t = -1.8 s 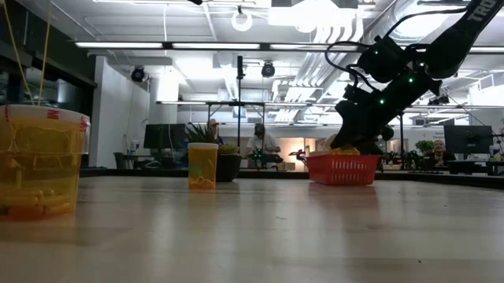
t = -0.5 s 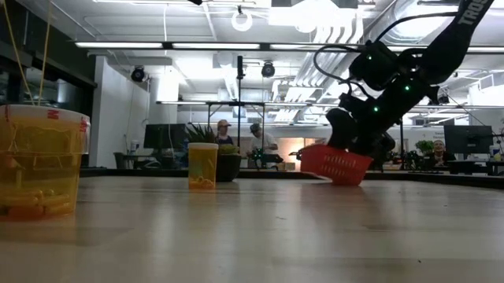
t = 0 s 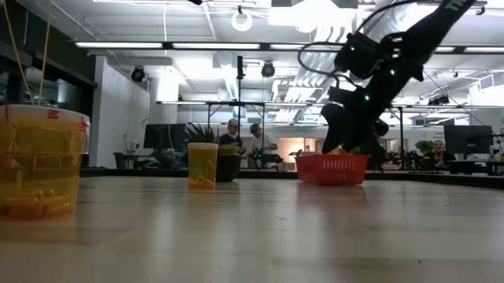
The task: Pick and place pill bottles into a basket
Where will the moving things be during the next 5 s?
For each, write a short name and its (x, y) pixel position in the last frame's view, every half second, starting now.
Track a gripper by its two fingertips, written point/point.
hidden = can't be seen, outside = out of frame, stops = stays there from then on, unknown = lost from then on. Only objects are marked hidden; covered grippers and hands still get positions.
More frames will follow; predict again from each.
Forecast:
amber pill bottle: (202, 166) (202, 166) (202, 166) (202, 166) (202, 166) (202, 166) (202, 166) (202, 166) (202, 166) (224, 152) (275, 130)
robot's left gripper: (201, 5)/outside (201, 4)/outside outside (160, 9)/outside (157, 8)/outside stops
robot's right gripper: (324, 153)/(341, 154) (308, 102)/(324, 107) (278, 33)/(287, 55) (239, 46)/(248, 68) (195, 105)/(209, 117) (193, 147)/(207, 150) (190, 155)/(204, 157) (193, 156)/(204, 156) (192, 155)/(202, 157) (205, 143)/(215, 148) (273, 120)/(279, 120)

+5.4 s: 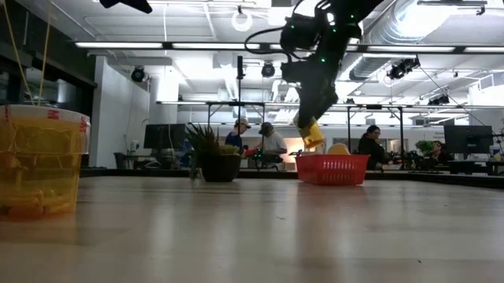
amber pill bottle: (309, 130) (312, 139) (315, 147) (317, 152) stops
robot's left gripper: (152, 13)/outside (150, 14)/outside (150, 15)/outside (149, 15)/outside (171, 1)/outside (220, 19)/outside outside outside outside (127, 37)/outside (109, 111)/(2, 61)
robot's right gripper: (301, 127)/(306, 129) (308, 142)/(316, 146) (314, 143)/(324, 148) (318, 143)/(329, 149) (294, 29)/(301, 42) outside/(344, 11) (344, 13)/(350, 24) (344, 15)/(349, 26) (345, 19)/(350, 29) (346, 28)/(351, 36) (348, 37)/(353, 43)

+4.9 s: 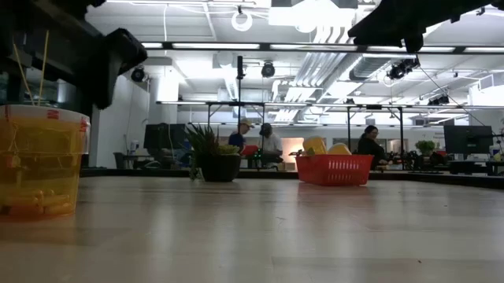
amber pill bottle: (38, 162) (38, 162) (38, 162) (38, 162) (38, 162) (42, 161) (77, 123) (109, 86) hidden hidden (292, 3)
robot's left gripper: (101, 107)/outside (89, 134)/outside (91, 160)/outside (91, 162)/outside (95, 161)/outside (85, 160)/(3, 149) (99, 139)/(34, 114) (161, 57)/(138, 13) outside outside (285, 2)/outside
robot's right gripper: (348, 36)/(352, 42) (349, 40)/(353, 46) (349, 41)/(353, 46) (349, 42)/(354, 47) (349, 42)/(353, 47) (350, 46)/(354, 51) (352, 49)/(357, 55) (350, 52)/(356, 57) (356, 40)/(362, 46) (359, 49)/(365, 55) (349, 41)/(360, 57)

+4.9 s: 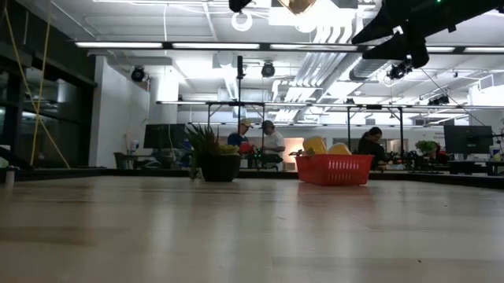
amber pill bottle: (293, 1) (287, 13) (293, 28) (299, 36) (304, 33) (309, 30) (312, 27) (312, 26) (317, 36) (332, 75) (343, 115)
robot's left gripper: outside (285, 18)/outside (289, 35)/(294, 17) (301, 36)/(307, 19) (306, 31)/(313, 13) (307, 30)/(315, 11) (308, 27)/(317, 8) (309, 27)/(317, 7) (307, 27)/(319, 5) (278, 29)/(288, 10) (261, 33)/(268, 18)
robot's right gripper: (352, 44)/(361, 56) (341, 14)/(343, 37) (318, 16)/(319, 34) (314, 22)/(313, 41) (312, 26)/(313, 44) (311, 25)/(313, 40) (311, 24)/(313, 38) (311, 25)/(312, 36) (312, 32)/(316, 41) (328, 81)/(337, 84) (344, 129)/(354, 130)

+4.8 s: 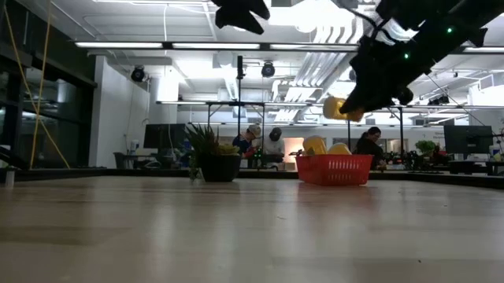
amber pill bottle: (344, 110) (342, 123) (340, 136) (339, 148) stops
robot's left gripper: (262, 33)/(269, 17) (261, 33)/(268, 17) (262, 32)/(269, 16) (276, 16)/outside outside outside (159, 7)/(157, 5) (152, 25)/(150, 24) (136, 58)/(134, 56) (136, 48)/(134, 47) (134, 57)/(133, 55)
robot's right gripper: (342, 113)/(350, 115) (339, 143)/(350, 145) (337, 149)/(350, 153) (322, 138)/(339, 148) (323, 89)/(335, 101) (332, 58)/(341, 72) (332, 61)/(340, 72) (331, 60)/(340, 72) (333, 53)/(337, 66) (367, 19)/(367, 19) (375, 50)/(375, 50)

